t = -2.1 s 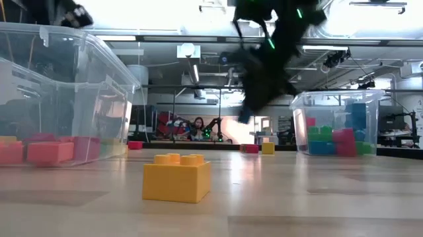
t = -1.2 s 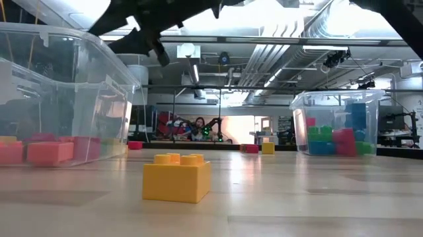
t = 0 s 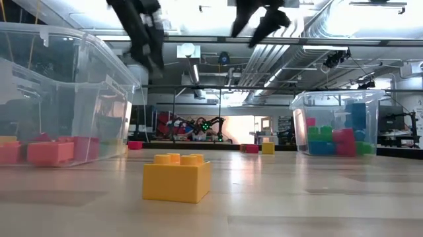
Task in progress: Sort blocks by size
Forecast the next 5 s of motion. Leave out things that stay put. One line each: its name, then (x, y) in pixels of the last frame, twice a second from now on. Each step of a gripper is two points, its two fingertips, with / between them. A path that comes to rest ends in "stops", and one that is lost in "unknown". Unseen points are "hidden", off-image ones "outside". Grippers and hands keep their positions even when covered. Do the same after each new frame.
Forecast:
red block: (135, 145) (135, 145) (135, 145) (135, 145) (137, 142) (154, 63) (88, 17) (42, 63) (25, 141) (25, 141) (12, 140)
robot's left gripper: (151, 65)/(160, 62) (138, 129)/(154, 127) (129, 137)/(146, 136) (127, 147)/(145, 147) (133, 146)/(139, 146) (162, 81)/(166, 77) (85, 22)/(90, 14) (46, 52)/(56, 43) (111, 29)/(124, 16) (133, 112)/(148, 103) (115, 131)/(126, 131)
robot's right gripper: (230, 39)/(246, 48) (260, 45)/(283, 62) (262, 43)/(285, 61) (260, 41)/(283, 60) (259, 40)/(282, 59) (253, 43)/(275, 58) (252, 51)/(273, 63) (251, 49)/(271, 62) (241, 40)/(261, 57) (234, 37)/(255, 56) (234, 37)/(255, 56)

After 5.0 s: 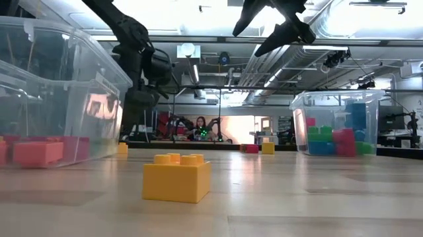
large clear plastic bin: (61, 93) (61, 93) (61, 93) (59, 91) (53, 89) stops
yellow-orange studded block: (119, 149) (119, 149) (116, 149) (114, 149) (112, 149) (118, 148) (125, 148) (137, 132) (153, 105) (148, 77) (63, 41)
robot's left gripper: (115, 131)/(126, 131) (118, 140)/(134, 139) (101, 138)/(121, 140) (106, 133)/(123, 131) (98, 140)/(111, 139) (115, 137)/(129, 139) (121, 135)/(132, 135) (122, 146)/(134, 146) (126, 150)/(131, 151) (168, 57)/(171, 53) outside
robot's right gripper: (234, 37)/(255, 56) (234, 37)/(255, 56) (236, 38)/(256, 57) (237, 41)/(257, 58) (237, 41)/(257, 58) (236, 40)/(256, 58) (236, 40)/(256, 58) (237, 41)/(257, 59) (238, 42)/(258, 59) (239, 42)/(258, 56) (233, 50)/(250, 62)

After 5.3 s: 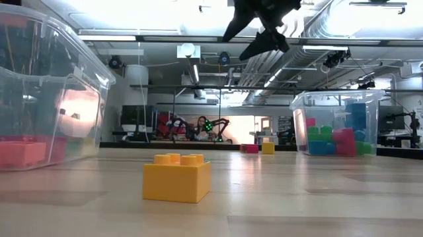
yellow-orange studded block: (12, 20) (9, 120) hidden hidden hidden hidden hidden hidden hidden hidden hidden
yellow block: (268, 148) (268, 148) (270, 148) (291, 149) (334, 151) (339, 152) (343, 153) (345, 153) (346, 152) (331, 152) (308, 153)
robot's left gripper: (13, 18)/(13, 10) (70, 22)/outside (132, 22)/outside (124, 8)/outside (124, 7)/outside (125, 7)/outside (126, 9)/outside (126, 9)/outside (126, 9)/outside outside outside
robot's right gripper: (223, 44)/(239, 60) (235, 69)/(251, 81) (263, 127)/(272, 124) (272, 153)/(277, 148) (269, 142)/(274, 138) (238, 86)/(246, 89) (351, 99)/(340, 101) (356, 145)/(340, 143) (345, 152)/(334, 149) (298, 114)/(297, 115) (230, 39)/(231, 40)

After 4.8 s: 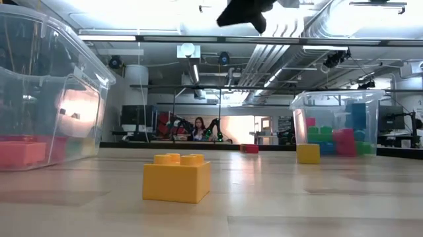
yellow block: (308, 153) (308, 153) (308, 153) (305, 151) (196, 66) (98, 34) (72, 106) (71, 148) stops
robot's left gripper: outside outside outside outside outside outside outside outside (147, 2)/outside (159, 16)/outside (158, 19)/(168, 1)
robot's right gripper: (218, 25)/(219, 25) (296, 94)/(294, 100) (314, 146)/(311, 151) (309, 170)/(305, 167) (181, 52)/(186, 58) (75, 18)/(86, 29) (68, 20)/(97, 47) (189, 72)/(201, 76) (235, 111)/(255, 113) (236, 140)/(256, 140) (237, 153)/(259, 153)

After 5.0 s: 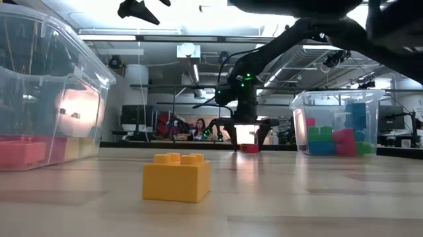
green block: hidden hidden (265, 113) (316, 88) (279, 71) (188, 40) (113, 28) (65, 41) (42, 122) stops
robot's left gripper: (158, 19)/(168, 1) (158, 19)/(167, 2) (157, 20)/(167, 4) (155, 24)/(166, 9) (155, 24)/(166, 9) (161, 8)/outside outside outside outside outside outside
robot's right gripper: (237, 153)/(259, 153) (245, 154)/(257, 153) (245, 107)/(252, 107) (307, 89)/(315, 87) (296, 87)/(305, 88) (170, 29)/(174, 40) (99, 6)/(106, 21) outside/(69, 32) (158, 12)/(165, 44) (207, 1)/(212, 64) (124, 63)/(169, 107)

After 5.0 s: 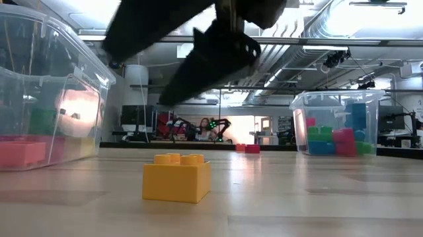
yellow-orange studded block: (176, 179) (173, 180) (170, 180) (131, 151) (93, 122) (54, 93) (69, 127) (69, 128) (69, 130) (71, 131) (72, 132)
robot's left gripper: outside outside outside outside outside outside outside (210, 66)/(220, 49) (252, 123)/(266, 118) (244, 143)/(256, 147) (245, 143)/(253, 145)
robot's right gripper: (124, 63)/(169, 107) (104, 176)/(170, 160) (144, 201)/(191, 175) (168, 172)/(181, 164) (94, 11)/(109, 22) outside/(84, 27) (167, 20)/(186, 33) (291, 30)/(311, 50) (296, 28)/(313, 49) (292, 30)/(311, 51) (285, 28)/(303, 50)

